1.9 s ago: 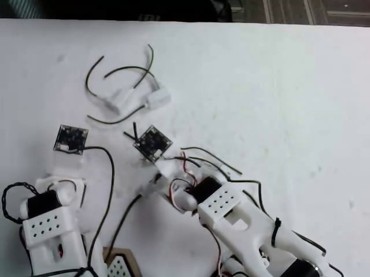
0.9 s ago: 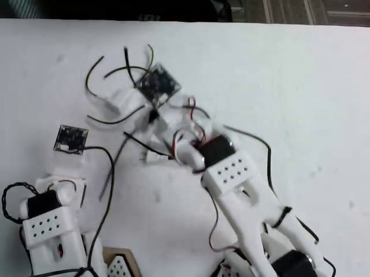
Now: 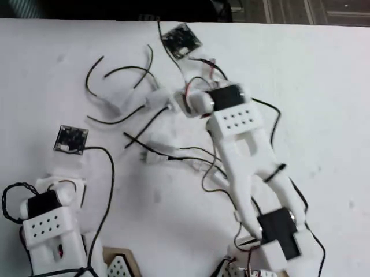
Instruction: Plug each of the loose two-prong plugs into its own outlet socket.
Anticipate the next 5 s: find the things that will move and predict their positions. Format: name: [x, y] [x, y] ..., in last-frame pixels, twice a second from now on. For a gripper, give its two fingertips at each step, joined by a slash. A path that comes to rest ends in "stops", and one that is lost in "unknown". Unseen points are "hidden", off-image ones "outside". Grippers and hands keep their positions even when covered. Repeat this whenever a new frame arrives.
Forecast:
white two-prong plug with curved cord: [155, 157] [155, 157] [155, 157] [155, 157] [166, 162] [189, 172] [200, 175] [201, 176] hidden hidden hidden
right gripper: [179, 101]/[194, 89] [198, 135]/[214, 126] [198, 173]/[213, 162] [194, 172]/[208, 160] [202, 170]/[212, 157] [222, 166]/[229, 149] [230, 164]/[242, 148] [213, 171]/[231, 163] [200, 177]/[220, 173] [194, 179]/[214, 176] [195, 178]/[212, 176]

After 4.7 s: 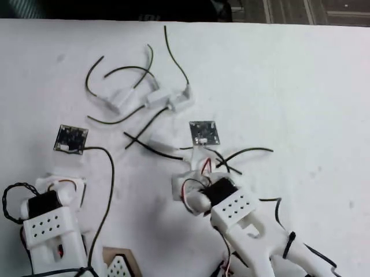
white outlet socket with curved cord: [164, 142] [165, 137] [166, 133] stops
white two-prong plug with dark cord: [197, 164] [196, 160] [195, 157] [194, 156] [193, 154] stops
right gripper: [191, 181]/[211, 177] [197, 177]/[213, 175] [203, 173]/[214, 174] [202, 170]/[214, 170] [202, 167]/[213, 167] [205, 170]/[215, 169] [213, 182]/[223, 179] [214, 181]/[224, 177] [211, 177]/[220, 173] [211, 173]/[221, 169] [211, 169]/[221, 165]

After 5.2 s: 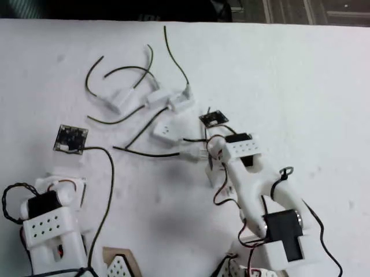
white two-prong plug with curved cord: hidden hidden hidden hidden hidden hidden hidden hidden hidden [245, 160] [254, 161]
left gripper: [76, 195]/[67, 195] [76, 195]/[67, 195] [76, 195]/[67, 195] [76, 195]/[67, 195] [76, 195]/[67, 195] [76, 195]/[67, 195] [76, 195]/[67, 195] [76, 195]/[67, 195] [76, 195]/[67, 195] [84, 192]/[75, 190] [111, 174]/[102, 169]
right gripper: [211, 167]/[221, 163] [207, 166]/[217, 161] [203, 164]/[213, 160] [201, 160]/[211, 156] [199, 157]/[209, 152] [199, 157]/[209, 152] [198, 156]/[207, 151] [198, 152]/[208, 148] [207, 158]/[217, 154] [228, 161]/[239, 158] [247, 159]/[260, 160]

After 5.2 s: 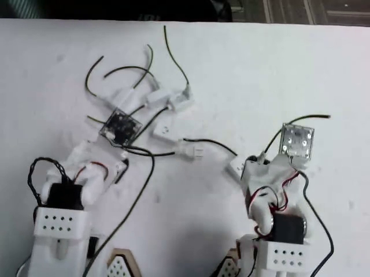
white two-prong plug with curved cord: [260, 162] [262, 163] [262, 163] [262, 163] [262, 163] [262, 163] [261, 164] [261, 165] [256, 165] [235, 166] [224, 166]
white outlet socket with curved cord: [166, 133] [166, 133] [166, 133] [166, 137] [163, 143] [159, 151] [155, 159] [154, 176] [153, 190] [150, 192] [149, 193]
left gripper: [125, 163]/[117, 156] [146, 150]/[135, 134] [160, 139]/[153, 122] [162, 140]/[160, 125] [160, 150]/[158, 134] [157, 161]/[154, 145] [153, 173]/[150, 155] [149, 189]/[144, 172] [143, 202]/[135, 184] [131, 202]/[113, 183] [127, 203]/[104, 182]
right gripper: [253, 158]/[267, 161] [255, 158]/[269, 163] [256, 158]/[269, 163] [256, 158]/[269, 163] [255, 158]/[269, 164] [255, 158]/[269, 164] [254, 159]/[268, 164] [254, 159]/[268, 165] [249, 160]/[263, 165] [228, 162]/[242, 164] [217, 162]/[231, 163]

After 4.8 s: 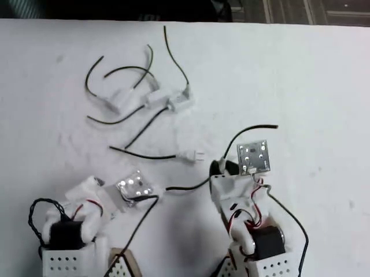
white two-prong plug with curved cord: [222, 166] [226, 165] [234, 164] [243, 163] [245, 163] [245, 163] [244, 164] [232, 167] [217, 170] [191, 177] [171, 174]
white outlet socket with curved cord: [149, 193] [149, 193] [149, 193] [149, 193] [149, 193] [149, 193] [165, 185] stops
left gripper: [124, 203]/[99, 182] [132, 204]/[112, 182] [140, 203]/[122, 179] [148, 202]/[132, 177] [134, 203]/[121, 178] [128, 203]/[118, 181] [150, 197]/[140, 179] [135, 186]/[124, 171] [108, 174]/[97, 162] [80, 175]/[67, 170] [75, 177]/[62, 174]
right gripper: [215, 163]/[230, 163] [219, 162]/[234, 162] [228, 161]/[242, 162] [236, 159]/[250, 162] [238, 159]/[251, 162] [238, 159]/[251, 162] [237, 160]/[251, 163] [225, 164]/[239, 165] [210, 167]/[224, 167] [184, 177]/[199, 173] [164, 176]/[178, 170]

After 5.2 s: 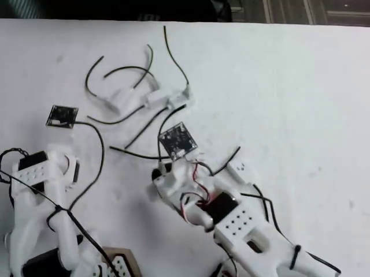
white two-prong plug with curved cord: [162, 170] [160, 171] [157, 176] [156, 183] [157, 189] [161, 194] [165, 196] [170, 196] [172, 196] stops
right gripper: [156, 173]/[169, 166] [154, 174]/[167, 167] [151, 179]/[163, 172] [149, 187]/[161, 178] [150, 193]/[162, 184] [155, 198]/[166, 189] [158, 200]/[170, 191] [163, 201]/[175, 192] [166, 201]/[178, 192] stops

